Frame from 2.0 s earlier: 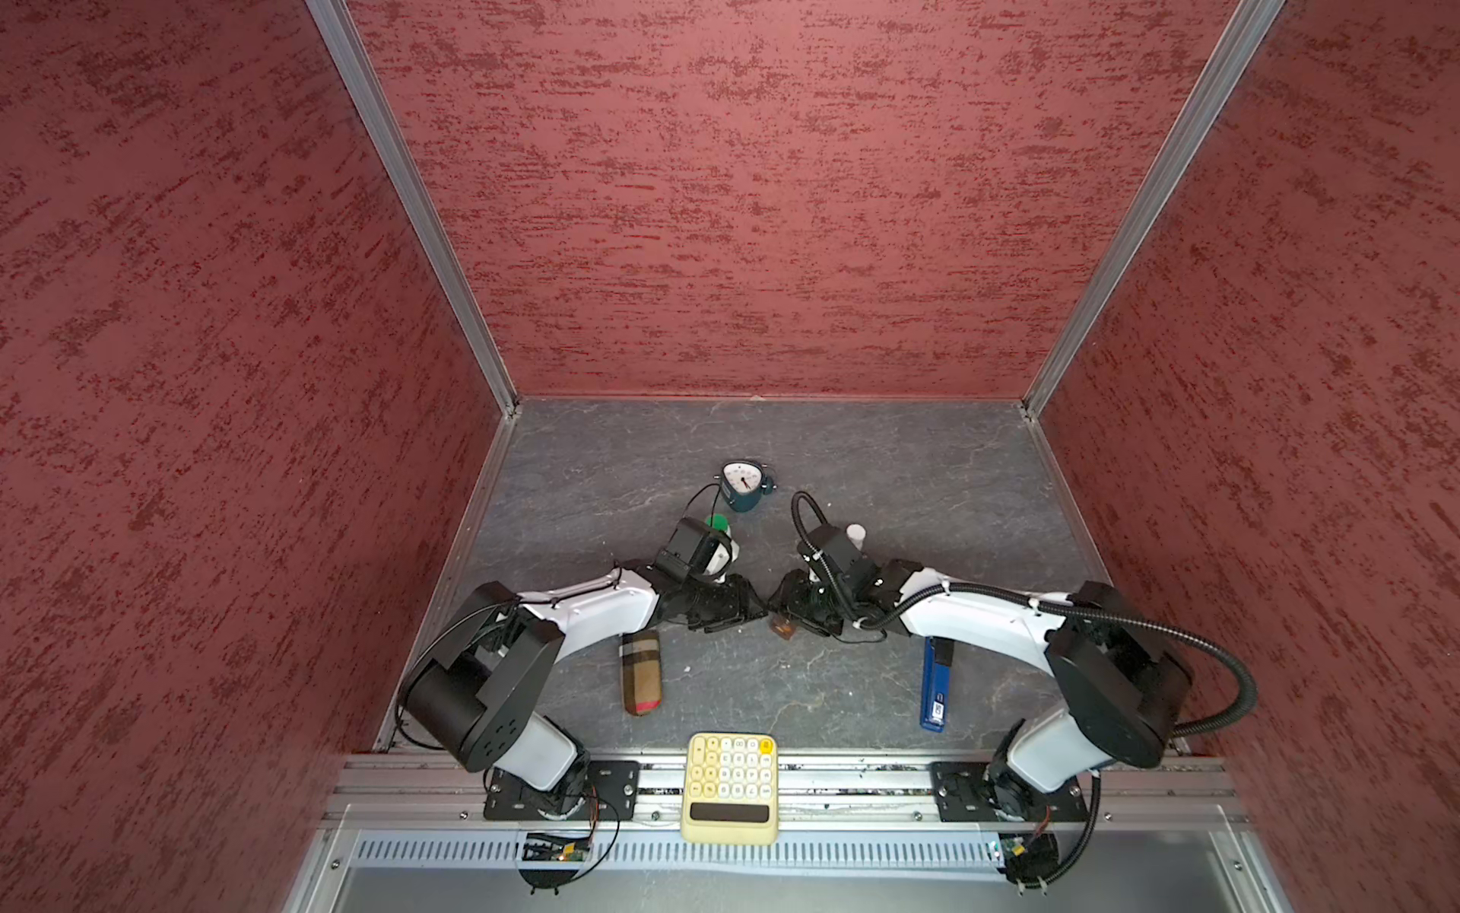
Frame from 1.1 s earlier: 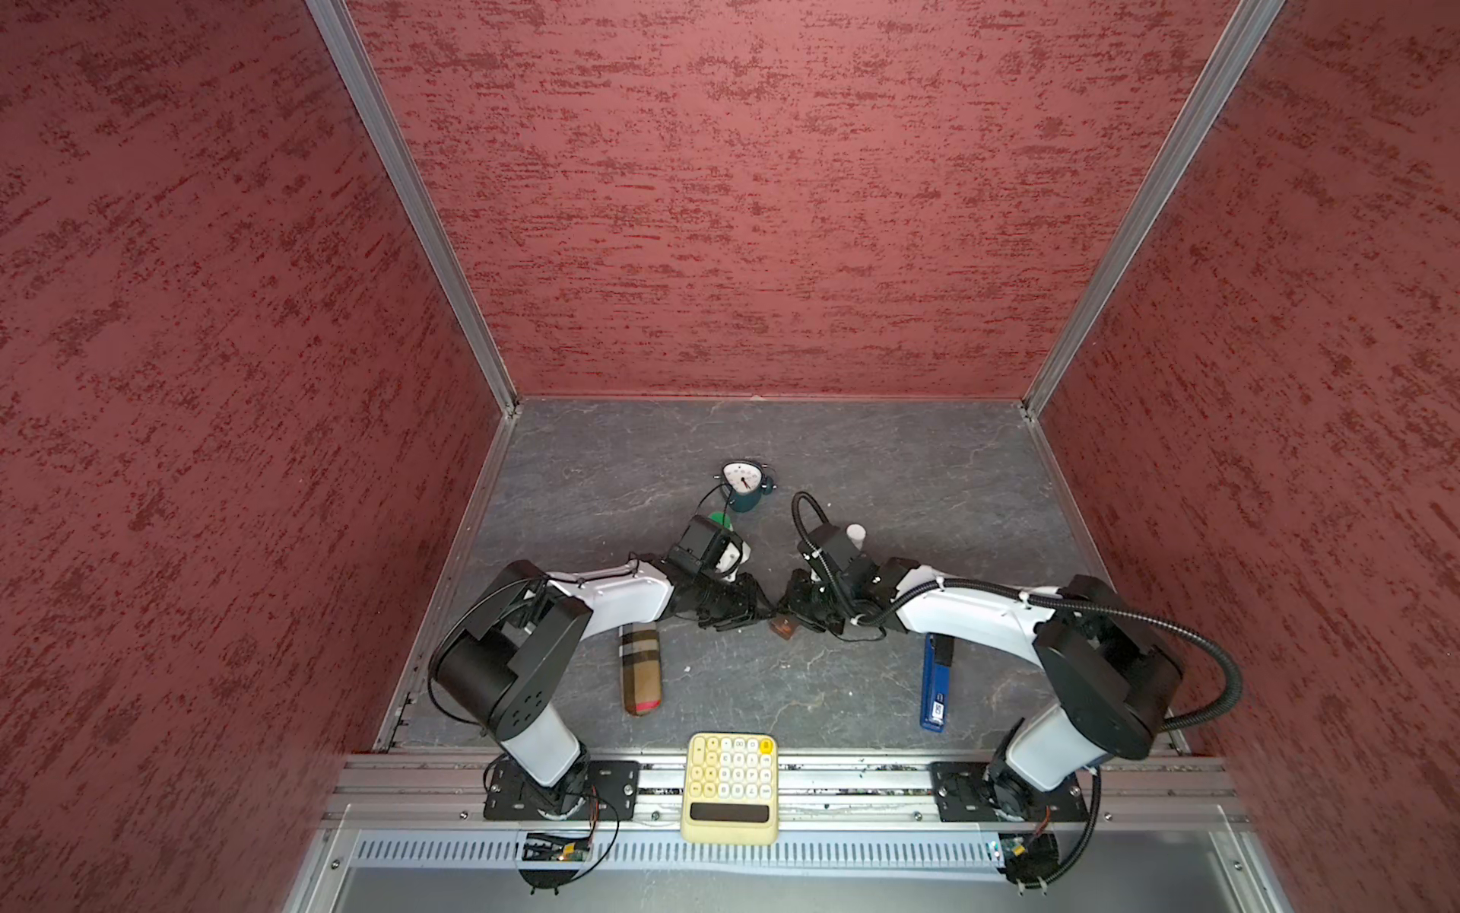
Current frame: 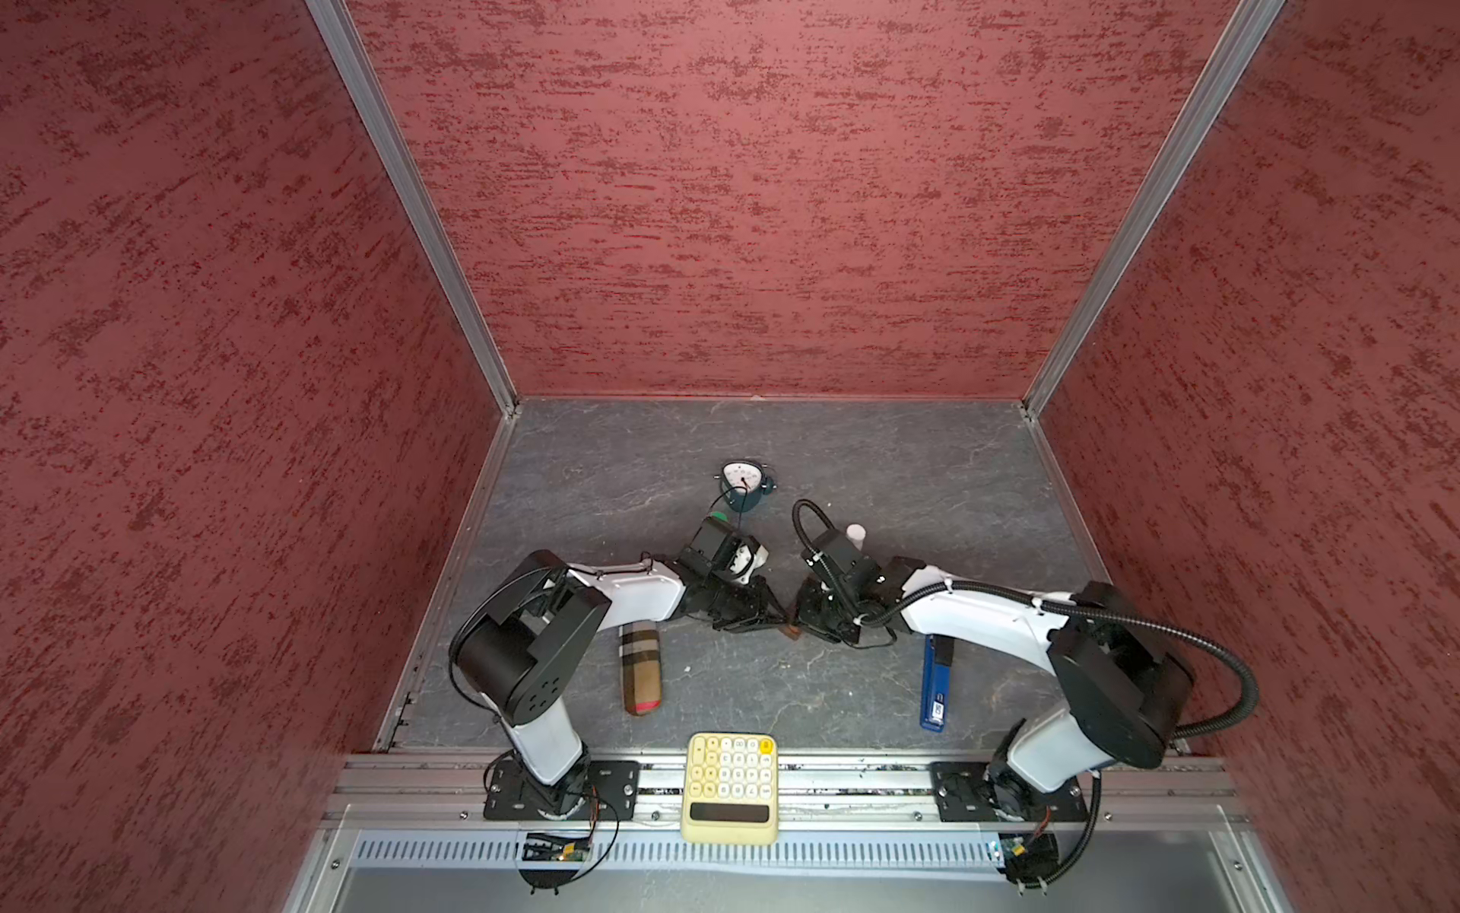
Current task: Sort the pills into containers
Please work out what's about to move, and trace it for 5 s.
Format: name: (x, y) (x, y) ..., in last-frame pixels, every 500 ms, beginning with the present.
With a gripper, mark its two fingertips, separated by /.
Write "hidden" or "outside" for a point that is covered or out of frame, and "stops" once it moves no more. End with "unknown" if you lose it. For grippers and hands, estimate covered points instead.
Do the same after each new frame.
robot's left gripper: (777, 623)/(787, 620) (780, 620)/(789, 618) (780, 624)/(788, 621) (781, 626)/(788, 624) (782, 625)/(785, 624) (769, 624)/(783, 621) (724, 574)/(745, 570) (688, 584)/(711, 576) (688, 583)/(710, 575) (700, 579)/(720, 570) (769, 566)/(788, 557)
robot's right gripper: (794, 622)/(804, 626) (795, 625)/(806, 631) (795, 625)/(805, 630) (793, 626)/(802, 630) (795, 625)/(801, 628) (798, 605)/(813, 610) (782, 582)/(818, 590) (773, 594)/(808, 600) (780, 602)/(806, 606) (788, 603)/(811, 606) (800, 609)/(824, 611)

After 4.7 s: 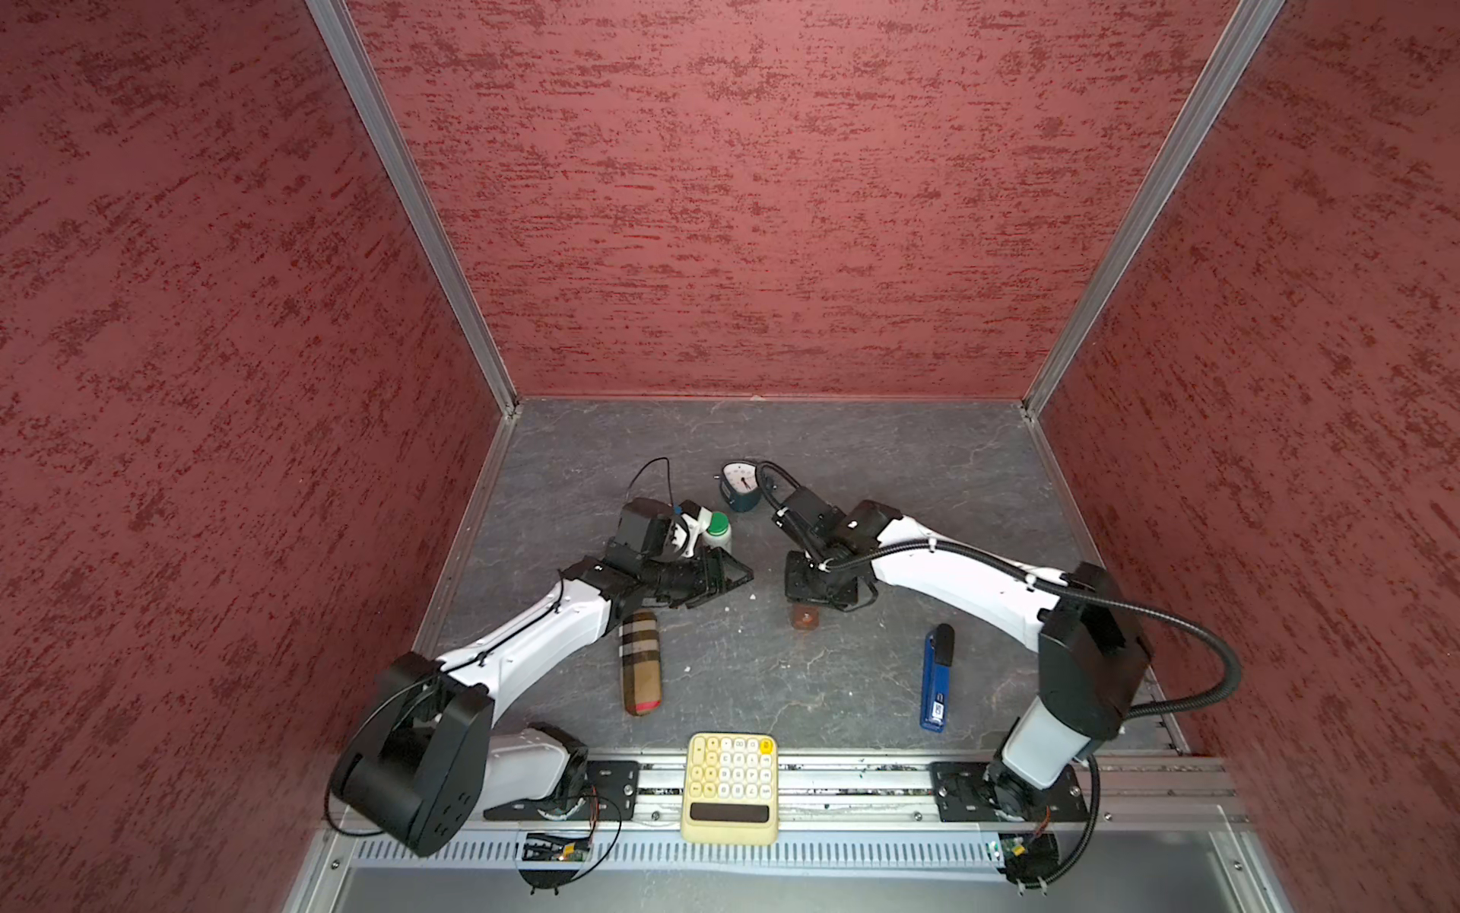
robot's left gripper: (732, 584)/(751, 575) (785, 567)/(804, 559) (801, 585)/(814, 580) (806, 589)/(814, 585) (804, 588)/(811, 585) (796, 591)/(803, 587) (792, 590)/(800, 586) (789, 589)/(796, 586) stops

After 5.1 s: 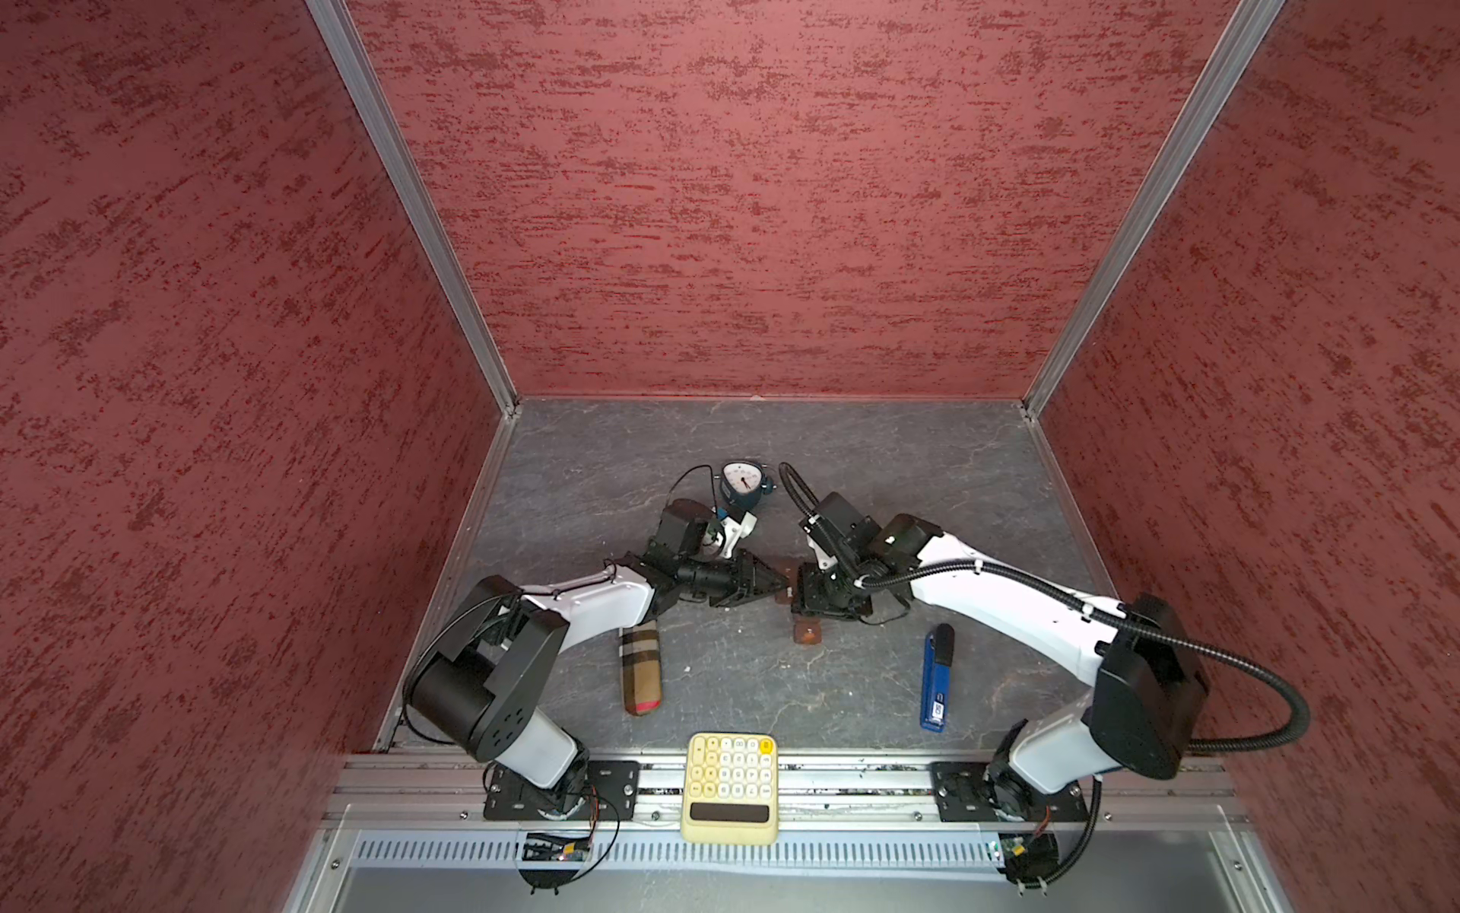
robot's left gripper: (780, 587)/(786, 584) (779, 597)/(786, 594) (775, 608)/(783, 604) (769, 609)/(785, 603) (760, 599)/(780, 595) (769, 622)/(790, 617) (798, 612)/(810, 609) stops
robot's right gripper: (794, 609)/(816, 611) (792, 611)/(815, 613) (795, 613)/(817, 615) (798, 616)/(821, 618) (800, 603)/(824, 606) (798, 583)/(822, 588) (796, 580)/(819, 586) (794, 581)/(817, 586) (796, 579)/(824, 585) (801, 578)/(829, 585) (813, 586)/(841, 592)

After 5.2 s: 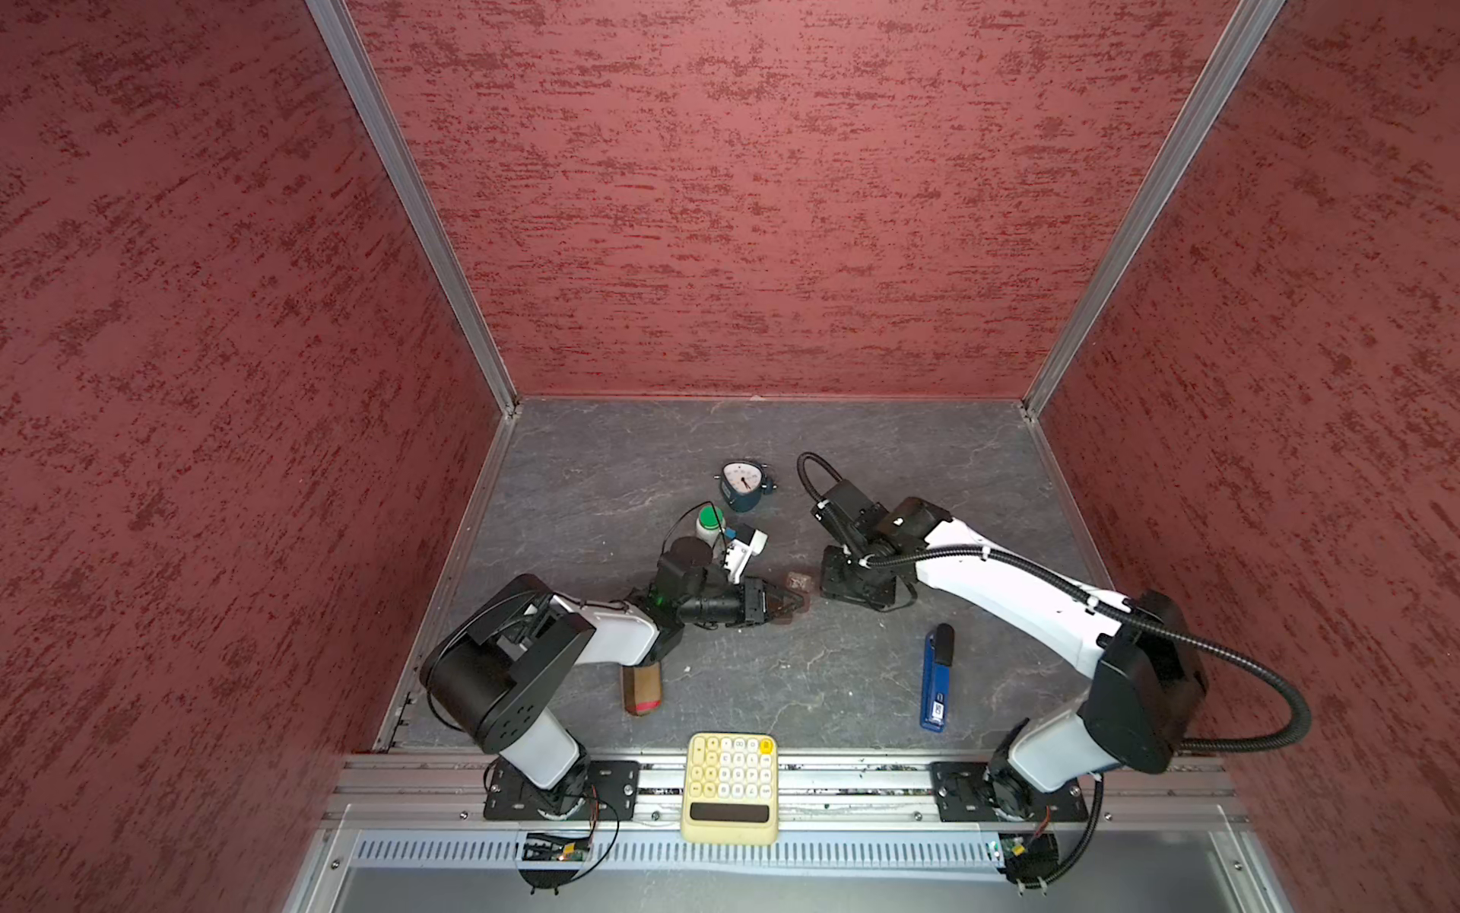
brown pill organizer: (787, 596) (787, 599) (801, 614) stops
robot's left gripper: (796, 603)/(801, 602) (795, 605)/(800, 604) (810, 634)/(817, 633) (807, 655)/(816, 653) (800, 651)/(815, 647) (788, 647)/(818, 640) (765, 655)/(806, 648) (722, 615)/(763, 611) (698, 586)/(739, 583) stops
robot's right gripper: (827, 589)/(853, 596) (831, 593)/(856, 599) (846, 550)/(876, 560) (854, 555)/(885, 566) (854, 557)/(884, 567) (853, 557)/(884, 567) (846, 554)/(881, 564) (851, 537)/(886, 549) (841, 512)/(879, 526) (843, 523)/(873, 533) (852, 528)/(869, 533)

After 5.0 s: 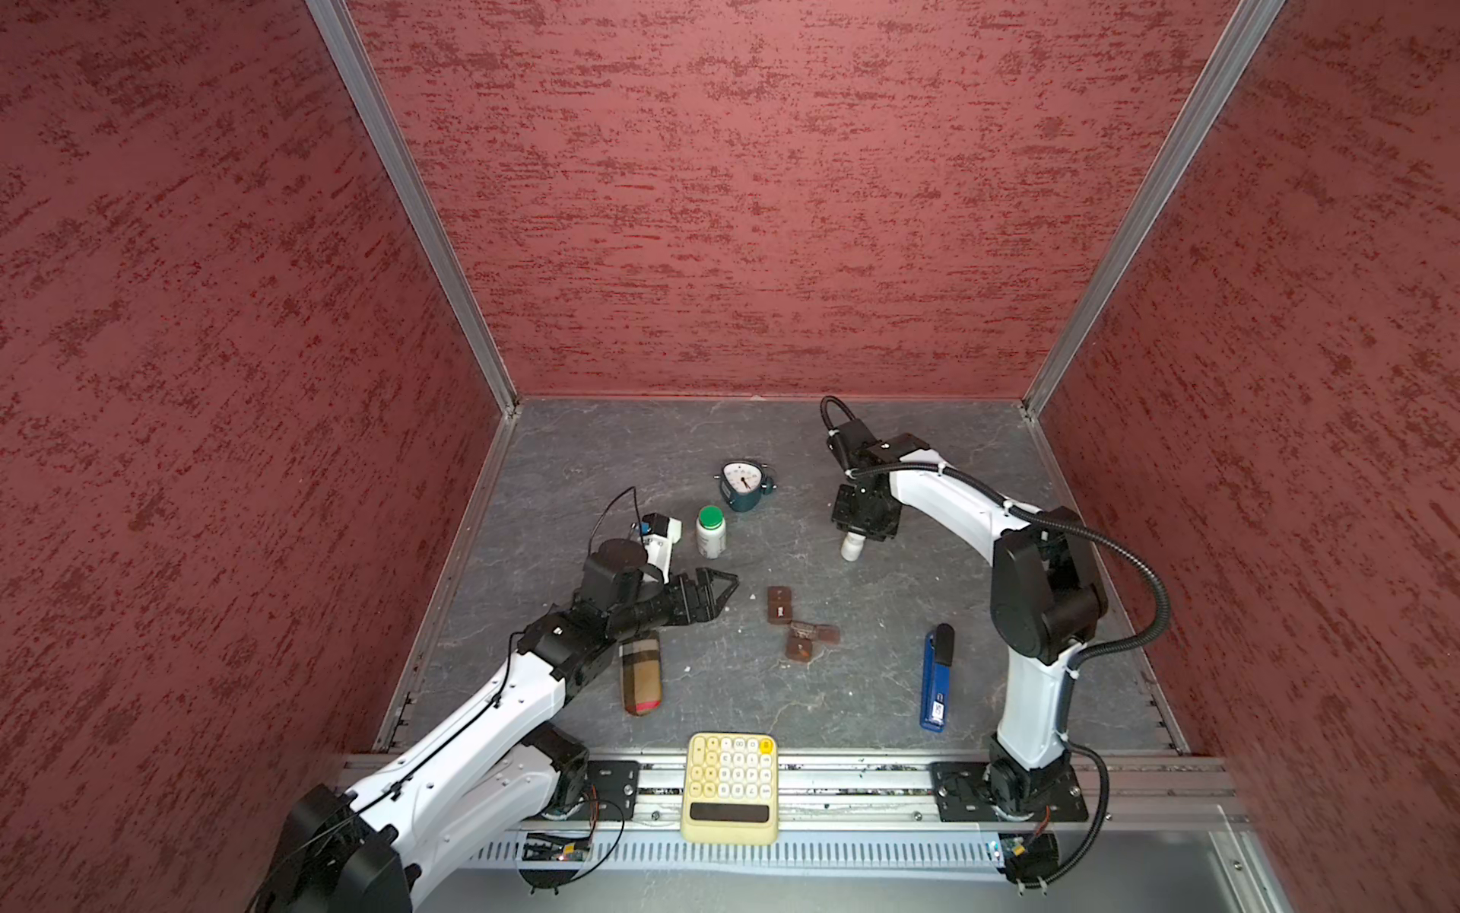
small white pill bottle: (853, 543) (853, 539) (855, 527) (846, 559) (842, 564) (842, 568) (839, 568) (824, 580) (821, 575) (816, 565) (811, 556)
robot's left gripper: (696, 584)/(736, 581) (697, 580)/(735, 579) (743, 545)/(778, 574) (787, 550)/(814, 595) (812, 543)/(835, 589) (832, 557)/(845, 589) (836, 564)/(845, 585) (822, 574)/(830, 595) (816, 572)/(824, 593) (794, 536)/(807, 554) (797, 536)/(811, 554)
robot's right gripper: (852, 528)/(869, 533) (853, 522)/(869, 527) (863, 511)/(879, 519) (854, 542)/(870, 550) (848, 547)/(863, 555) (845, 552)/(861, 560) (841, 553)/(857, 560) (828, 565)/(843, 567) (813, 552)/(846, 552) (842, 505)/(870, 521) (818, 521)/(848, 539)

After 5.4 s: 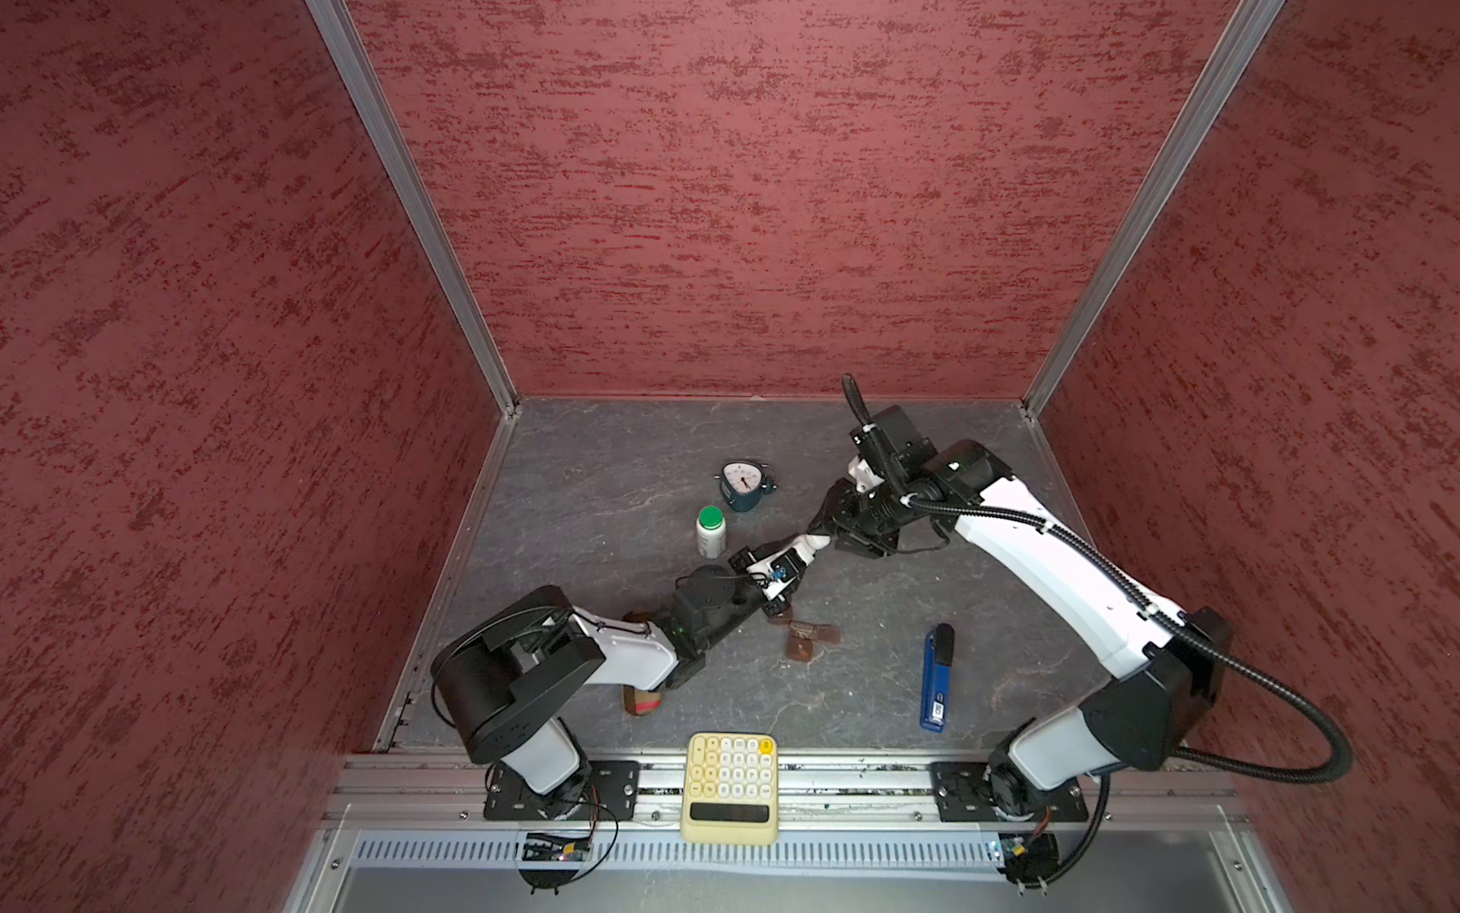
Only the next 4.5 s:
small white pill bottle: (808, 548) (804, 557) (801, 566) (801, 577) (804, 580) (805, 577) (805, 574) (805, 563) (805, 547) (802, 545)
robot's left gripper: (798, 536)/(811, 554) (800, 538)/(813, 556) (799, 553)/(810, 573) (803, 568)/(812, 590) (808, 570)/(817, 592) (808, 570)/(817, 592) (806, 572)/(815, 593) (793, 547)/(806, 566) (792, 534)/(806, 551) (794, 532)/(808, 548)
robot's right gripper: (811, 529)/(836, 543) (811, 533)/(828, 542) (806, 550)/(823, 554) (811, 571)/(825, 564) (818, 576)/(830, 564) (817, 579)/(831, 564) (815, 584)/(840, 557) (842, 509)/(874, 509) (825, 527)/(853, 541) (799, 529)/(824, 542)

